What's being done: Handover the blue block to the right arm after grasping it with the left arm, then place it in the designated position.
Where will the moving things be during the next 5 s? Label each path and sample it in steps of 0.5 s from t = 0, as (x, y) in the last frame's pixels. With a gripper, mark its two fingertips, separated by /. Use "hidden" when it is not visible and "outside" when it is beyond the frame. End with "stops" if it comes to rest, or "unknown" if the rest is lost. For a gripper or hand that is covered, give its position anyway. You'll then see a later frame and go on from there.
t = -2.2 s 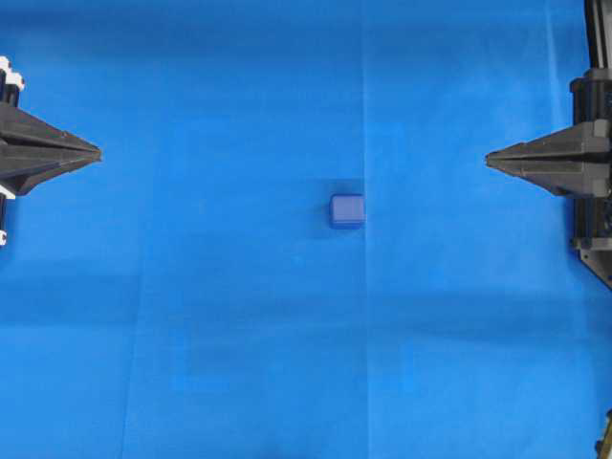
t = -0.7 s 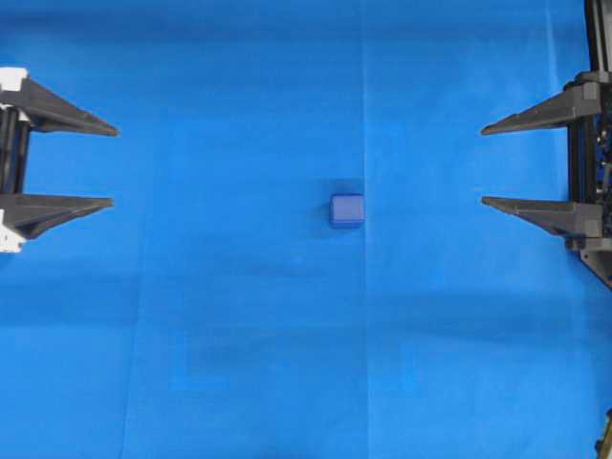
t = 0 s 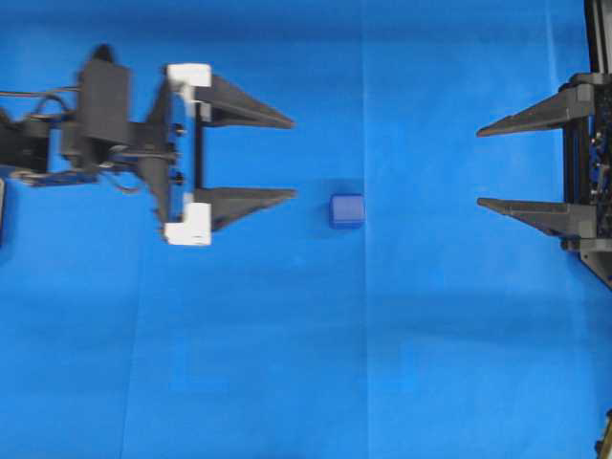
robot's left gripper: (289, 114)/(289, 200) (375, 116)/(378, 202) (382, 127)/(386, 209) (390, 150)/(396, 225) (396, 151)/(401, 227) (396, 152)/(401, 228) (396, 151)/(401, 228) (383, 166)/(388, 238) (364, 182)/(368, 246) (357, 195)/(361, 255) (355, 198)/(358, 256)
robot's right gripper: (490, 211)/(483, 124) (488, 211)/(482, 124) (488, 211)/(482, 124) (485, 212)/(479, 126) (483, 212)/(478, 127) (484, 212)/(478, 127) (483, 213)/(477, 128) (482, 213)/(477, 128) (476, 215)/(470, 132) stops

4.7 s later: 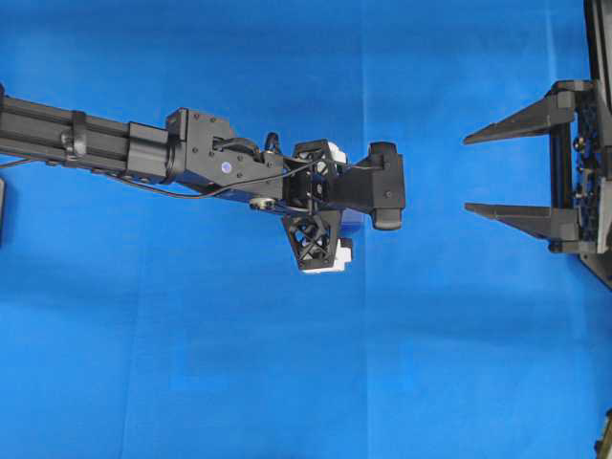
blue block: (347, 211) (347, 211) (346, 211) (344, 207) (344, 199) (350, 191) (355, 190) (358, 189) (355, 188) (341, 187) (310, 181)
robot's left gripper: (354, 197)/(357, 257) (356, 209)/(357, 244) (357, 202)/(359, 233) (349, 202)/(350, 234) (354, 190)/(355, 227) (364, 182)/(364, 223) (367, 179)/(368, 221) (370, 178)/(370, 220) (367, 178)/(367, 220) (353, 174)/(353, 217) (312, 159)/(311, 204)

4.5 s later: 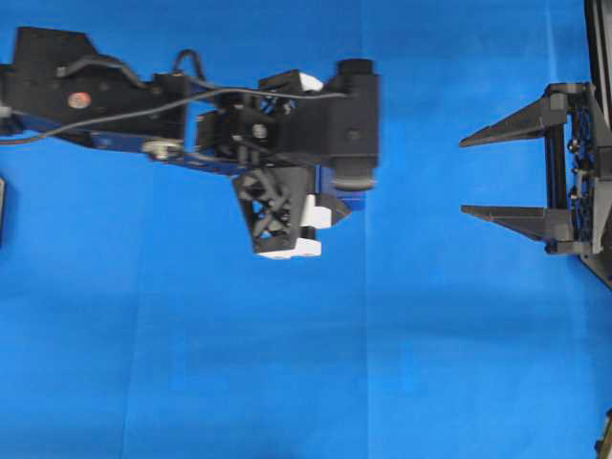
blue block: (342, 187) (311, 181) (280, 175) (261, 171) stops
robot's left gripper: (354, 174)/(354, 217) (314, 159)/(313, 204) (273, 154)/(270, 199) stops
robot's right gripper: (470, 217)/(464, 136) (470, 217)/(464, 136) (470, 217)/(464, 135) (473, 218)/(468, 131) (477, 242)/(481, 178) (470, 221)/(473, 181) (471, 229)/(476, 190) (472, 233)/(476, 194) (472, 233)/(476, 194) (439, 235)/(436, 196) (343, 238)/(322, 199)

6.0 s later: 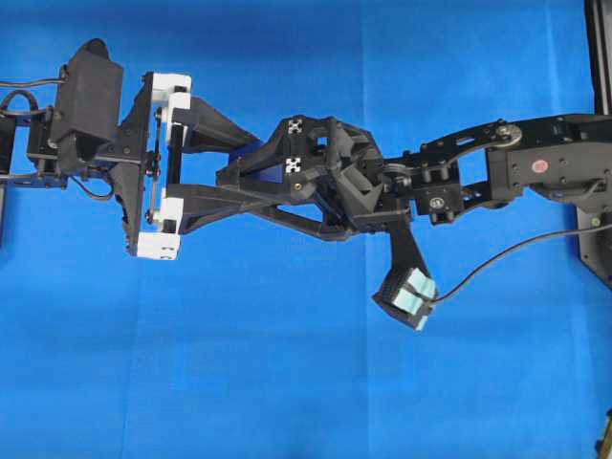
blue block: (259, 170) (259, 167) (259, 165) (258, 165) (296, 161) (333, 164) (364, 176) (394, 187) (408, 185) stops
robot's left gripper: (269, 154)/(268, 198) (270, 153)/(268, 198) (269, 154)/(268, 198) (268, 140)/(264, 223) (252, 140)/(246, 223) (198, 133)/(189, 217) (191, 132)/(181, 217) stops
robot's right gripper: (250, 227)/(216, 186) (250, 200)/(230, 177) (251, 199)/(231, 176) (251, 196)/(231, 173) (271, 195)/(254, 174) (345, 203)/(334, 181) (371, 204)/(362, 179) (379, 219)/(373, 175) (389, 215)/(385, 171) stops

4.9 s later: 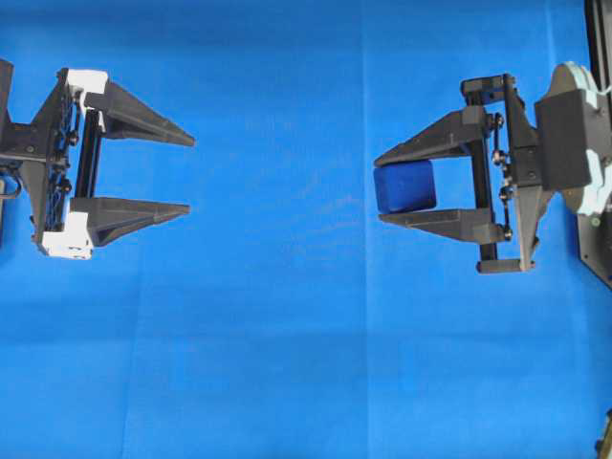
blue block: (405, 186) (405, 187) (413, 199) (428, 217) (433, 219) (433, 219) (432, 220) (412, 218) (380, 216) (356, 216) (344, 219)
robot's right gripper: (385, 215)/(381, 172) (384, 215)/(381, 172) (383, 220)/(382, 181) (406, 244)/(406, 207) (406, 243)/(407, 208) (406, 243)/(407, 208) (406, 243)/(407, 208) (386, 256)/(386, 222) (353, 255)/(353, 224) (333, 238)/(335, 210) (318, 243)/(320, 215)

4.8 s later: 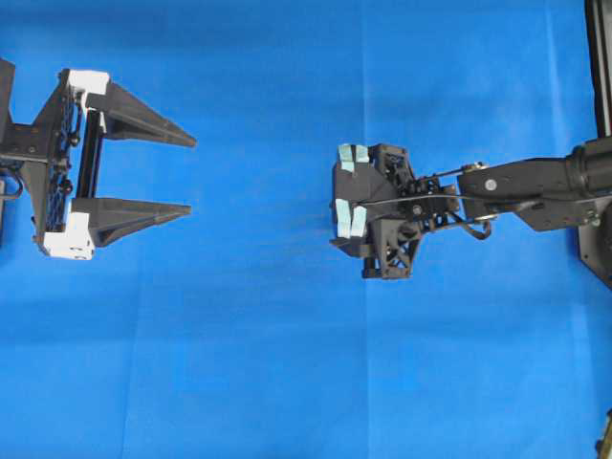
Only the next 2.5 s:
blue block: (349, 219) (337, 220) (339, 220) (344, 220) stops
robot's right gripper: (327, 241)/(329, 213) (311, 242)/(313, 215) (308, 253)/(313, 202) (312, 241)/(318, 187) (340, 210)/(349, 147) (372, 188)/(381, 120)

